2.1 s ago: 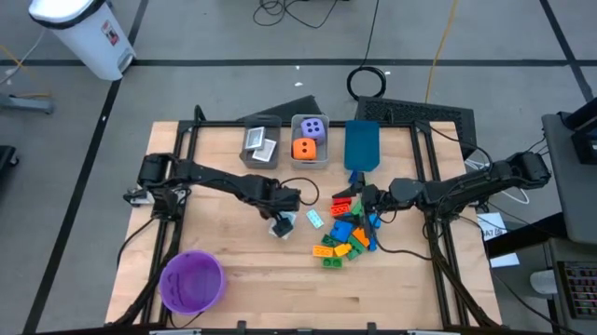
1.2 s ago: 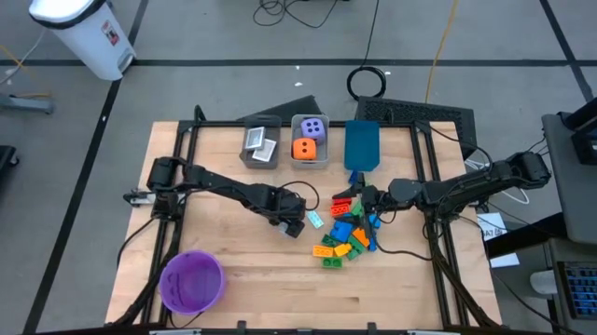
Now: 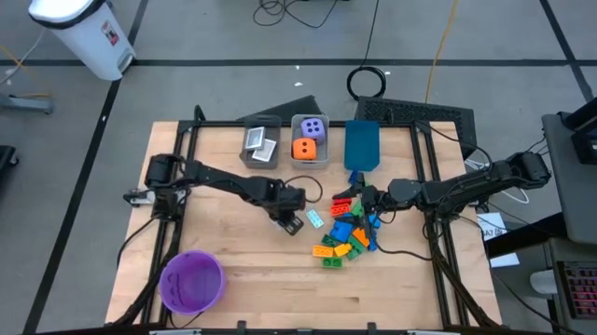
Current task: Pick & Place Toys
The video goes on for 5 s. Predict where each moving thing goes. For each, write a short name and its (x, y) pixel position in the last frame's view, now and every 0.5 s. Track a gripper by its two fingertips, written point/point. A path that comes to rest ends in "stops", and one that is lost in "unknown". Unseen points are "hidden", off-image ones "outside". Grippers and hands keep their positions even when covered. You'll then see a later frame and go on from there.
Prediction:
light blue card box: (282, 218) hidden (262, 141) (263, 143) (266, 141) stops
robot's left gripper: (286, 216)/(289, 218) (265, 157)/(268, 159) (265, 143)/(269, 144) (267, 139)/(274, 141) (254, 125)/(270, 129) (258, 134)/(274, 141) (274, 138)/(288, 144) (266, 140)/(279, 145) (260, 133)/(272, 139) (274, 144)/(283, 154) (261, 167)/(265, 179)
robot's right gripper: (335, 217)/(333, 199) (335, 217)/(333, 199) (335, 217)/(333, 199) (335, 217)/(333, 199) (335, 218)/(334, 199) (335, 218)/(333, 199) (335, 218)/(333, 199) (335, 218)/(334, 199) (336, 218)/(334, 199) (335, 216)/(334, 197) (358, 184)/(364, 168)

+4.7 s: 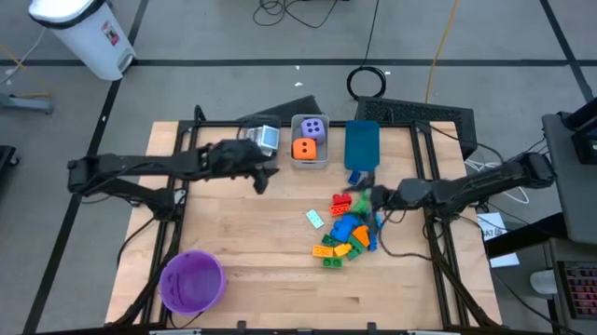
green toy block: (366, 194) (366, 194) (365, 192) (364, 190) hidden hidden (357, 156) (357, 135) (354, 141) (354, 143) hidden
robot's left gripper: (272, 157)/(279, 168) (249, 169)/(251, 182) (240, 195)/(239, 208) (229, 193)/(228, 208) (229, 184)/(230, 198) stops
robot's right gripper: (342, 210)/(342, 190) (365, 183)/(374, 170) (361, 189)/(371, 179) (361, 191)/(372, 183) (356, 192)/(366, 185) (358, 190)/(363, 186) (350, 160)/(354, 156) (356, 140)/(361, 136) (349, 142)/(355, 138) (349, 132)/(356, 126) (326, 181)/(326, 163)

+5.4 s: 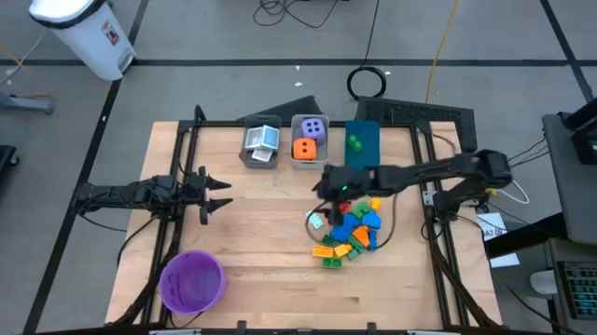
light blue flat brick: (315, 219) (315, 219) (317, 218) (317, 218) (316, 218) (322, 194) (329, 170) (346, 148) (365, 132) (364, 134) hidden
robot's right gripper: (313, 210)/(313, 190) (315, 225)/(317, 208) (319, 217)/(321, 201) (316, 219)/(320, 204) (318, 223)/(321, 210) (319, 216)/(320, 209) (321, 187)/(323, 180) (351, 140)/(356, 135) (364, 141)/(369, 137) (362, 142)/(369, 136) (357, 138)/(367, 130)

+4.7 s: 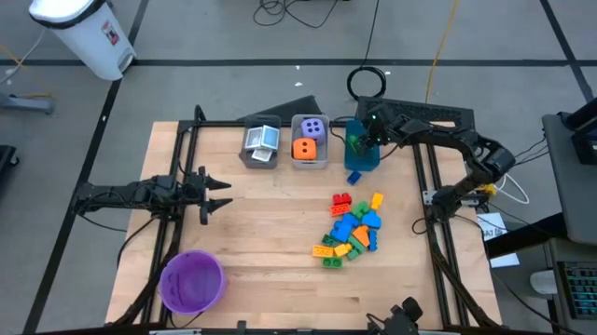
robot's right gripper: (360, 140)/(369, 134) (348, 148)/(356, 136) (334, 207)/(333, 191) (344, 237)/(339, 222) (346, 236)/(340, 220) (348, 240)/(342, 224) (348, 248)/(342, 234) (345, 241)/(340, 228) (340, 238)/(336, 229) (335, 234)/(334, 232) (331, 222)/(331, 222)

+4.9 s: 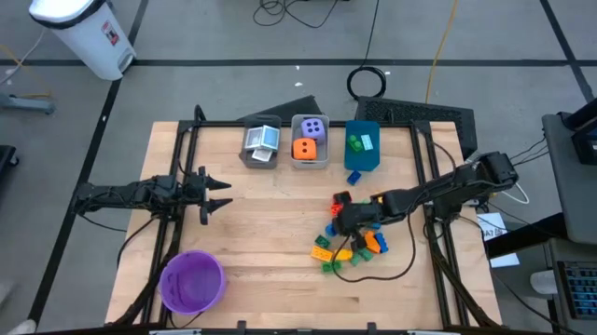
blue toy block: (335, 229) (338, 189) (344, 155) (360, 141) (366, 137) (363, 137) (361, 136) (359, 135) stops
robot's right gripper: (332, 226)/(332, 226) (333, 192)/(333, 192) (349, 145)/(349, 144) (367, 130)/(367, 130) (368, 135)/(368, 135) (366, 132)/(366, 132) (363, 133)/(363, 133) (362, 134)/(364, 132) (356, 134)/(363, 127) (343, 165)/(349, 150) (376, 194)/(386, 184)

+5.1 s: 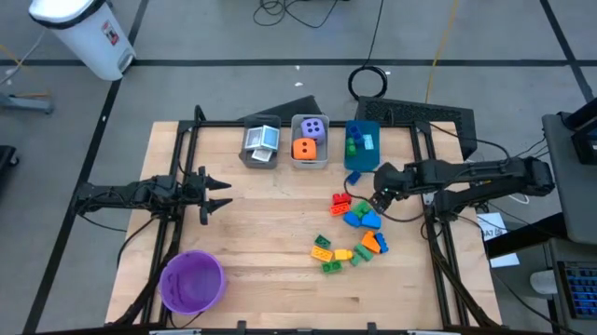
yellow toy block: hidden hidden hidden (382, 207) (378, 205) hidden hidden (367, 197) (366, 194) (360, 181) (353, 168)
robot's right gripper: (377, 198)/(388, 189) (372, 202)/(384, 196) (369, 198)/(379, 193) (373, 199)/(379, 196) (371, 195)/(376, 192) (361, 194)/(369, 185) (370, 197)/(378, 186) (366, 198)/(374, 188) (366, 201)/(373, 191) (365, 196)/(369, 190) (350, 175)/(354, 170)

